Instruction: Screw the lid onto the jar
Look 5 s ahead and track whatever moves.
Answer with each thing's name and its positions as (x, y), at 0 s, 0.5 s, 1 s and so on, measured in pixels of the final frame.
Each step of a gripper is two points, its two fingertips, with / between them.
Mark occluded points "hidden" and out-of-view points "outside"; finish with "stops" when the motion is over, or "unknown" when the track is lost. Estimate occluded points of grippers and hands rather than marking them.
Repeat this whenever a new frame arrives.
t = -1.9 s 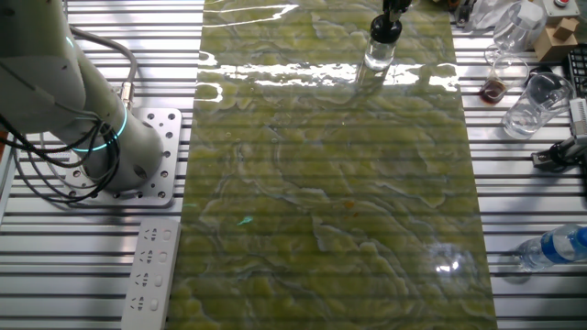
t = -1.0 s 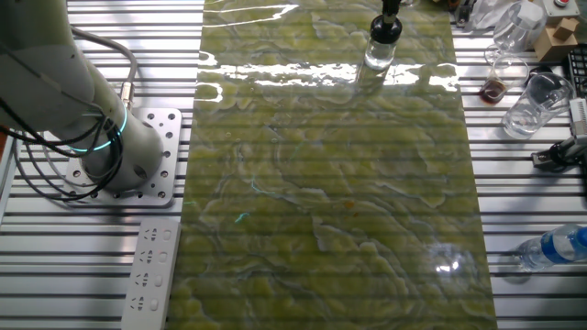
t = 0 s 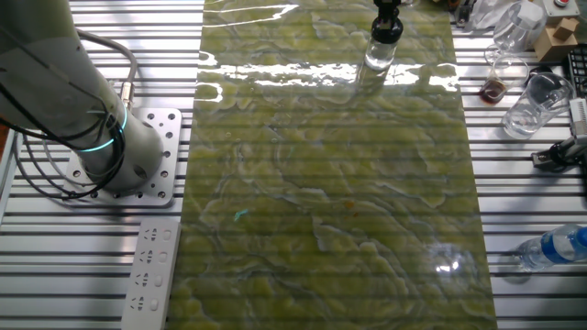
robot gripper: (390, 13)/(384, 22) (390, 13)/(386, 21) (389, 12)/(387, 21) (387, 8)/(389, 20) (384, 4)/(393, 20) (379, 4)/(396, 20) (377, 6)/(397, 18) (378, 7)/(400, 17) stops

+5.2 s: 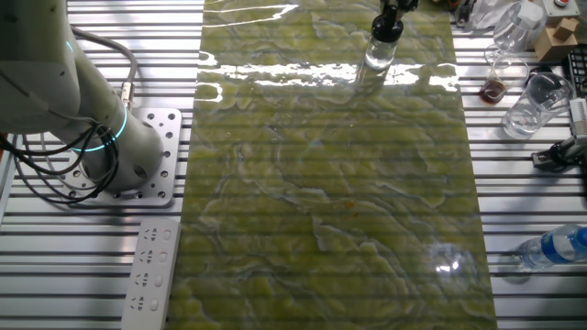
robot gripper: (382, 10)/(398, 16) (384, 11)/(398, 17) (386, 11)/(397, 18) (388, 11)/(395, 19) (390, 12)/(394, 21) stops

